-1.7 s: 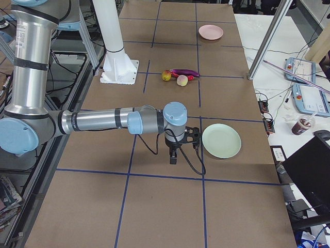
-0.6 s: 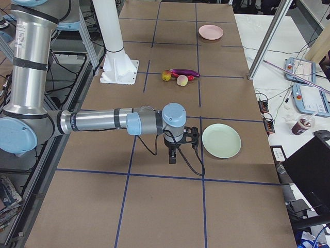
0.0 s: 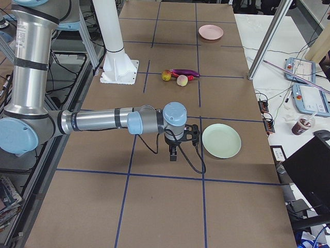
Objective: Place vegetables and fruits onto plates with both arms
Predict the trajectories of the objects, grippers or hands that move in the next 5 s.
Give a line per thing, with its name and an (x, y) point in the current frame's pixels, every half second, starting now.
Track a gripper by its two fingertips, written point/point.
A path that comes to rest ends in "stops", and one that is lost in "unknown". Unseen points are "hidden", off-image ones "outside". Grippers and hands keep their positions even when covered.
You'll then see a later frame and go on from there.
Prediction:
pale pink peach: (182, 81) (182, 81) (182, 81) (182, 81) (182, 81) (182, 81) (183, 80) (184, 79) (186, 78) (199, 93) (217, 120)
robot's left gripper: outside outside outside outside outside outside outside outside outside outside/(177, 0) (184, 7)/(182, 10)
robot's right gripper: (173, 139)/(173, 156) (175, 128)/(177, 144) (181, 107)/(182, 121) (181, 86)/(182, 98) (183, 72)/(182, 82) (183, 73)/(181, 82) (183, 76)/(181, 84) (184, 76)/(182, 83) (187, 74)/(185, 82) (201, 87)/(201, 94) (219, 115)/(221, 124)

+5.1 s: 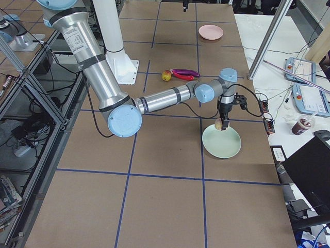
pale pink peach: (220, 124) (222, 137) (223, 144) (222, 147) (222, 149) stops
purple eggplant: (185, 72) (185, 72) (185, 72) (185, 72) (185, 72) (187, 71) (190, 68) (201, 52) (210, 37) (211, 33) (213, 30)
robot's left gripper: (185, 10)/(184, 12) (186, 30)/(184, 33) (185, 51)/(183, 55) (185, 62)/(183, 66) (186, 69)/(184, 73) (185, 71)/(184, 74) (190, 68)/(189, 70) (202, 49)/(203, 51) (210, 35)/(211, 37) (213, 27)/(213, 29) (213, 23)/(213, 28)
robot's right gripper: (221, 120)/(223, 129) (224, 135)/(226, 146) (220, 135)/(223, 146) (221, 130)/(225, 142) (218, 121)/(222, 134) (214, 112)/(217, 126) (207, 103)/(208, 116) (187, 83)/(184, 95) (176, 74)/(172, 85) (172, 71)/(168, 82) (168, 69)/(163, 78)

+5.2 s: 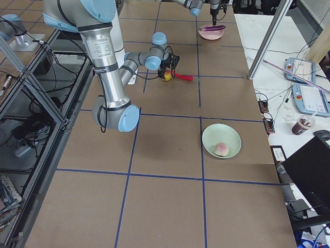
yellow-red pomegranate: (166, 75) (166, 75) (166, 75) (166, 75) (166, 75) (168, 76) (178, 83) (187, 89) (197, 100) (209, 115) (222, 131)
robot's left gripper: (213, 22)/(213, 28) (213, 21)/(214, 27) (213, 21)/(214, 27) (213, 21)/(213, 27) (213, 21)/(213, 27) (212, 21)/(213, 27) (209, 27)/(212, 32) (203, 40)/(205, 45) (198, 51)/(199, 56) (193, 61)/(193, 67) (192, 70)/(191, 75)
robot's right gripper: (166, 68)/(161, 77) (166, 67)/(161, 75) (168, 68)/(163, 76) (168, 70)/(164, 78) (168, 69)/(164, 77) (168, 69)/(165, 76) (170, 70)/(167, 76) (187, 83)/(185, 90) (208, 104)/(207, 111) (219, 119)/(218, 127) (224, 127)/(223, 136)

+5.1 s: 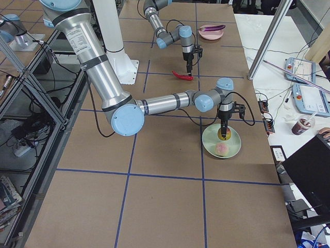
red chili pepper: (183, 77) (184, 77) (188, 73) (199, 58) (207, 45) (209, 36) (211, 31) (211, 32) stops
robot's left gripper: (191, 71)/(190, 76) (188, 75)/(187, 80) (190, 76)/(190, 78) (202, 61)/(202, 63) (212, 41)/(213, 44) (215, 30)/(216, 32) (214, 31)/(215, 33) (214, 31)/(214, 34) (215, 21)/(215, 28) (207, 11)/(206, 15) (197, 3)/(196, 6)
robot's right gripper: (224, 128)/(224, 136) (225, 126)/(225, 137) (226, 125)/(226, 136) (225, 119)/(225, 132) (212, 117)/(211, 130) (203, 115)/(202, 129) (199, 115)/(198, 129) (198, 115)/(197, 129) (194, 115)/(193, 129) (187, 125)/(187, 140) (181, 137)/(181, 154)

